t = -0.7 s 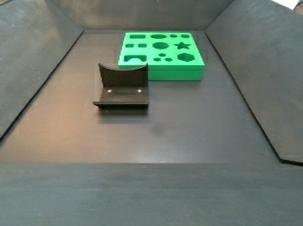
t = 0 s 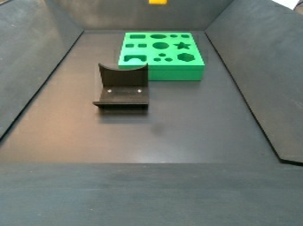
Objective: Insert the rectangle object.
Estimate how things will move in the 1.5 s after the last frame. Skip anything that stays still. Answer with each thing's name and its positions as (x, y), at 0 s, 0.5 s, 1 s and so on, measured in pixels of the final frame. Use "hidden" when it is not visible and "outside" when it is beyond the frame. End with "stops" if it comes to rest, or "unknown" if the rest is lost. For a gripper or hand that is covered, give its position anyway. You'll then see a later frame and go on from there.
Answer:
yellow rectangular block: (158, 2) (148, 11) (141, 15) (135, 19)

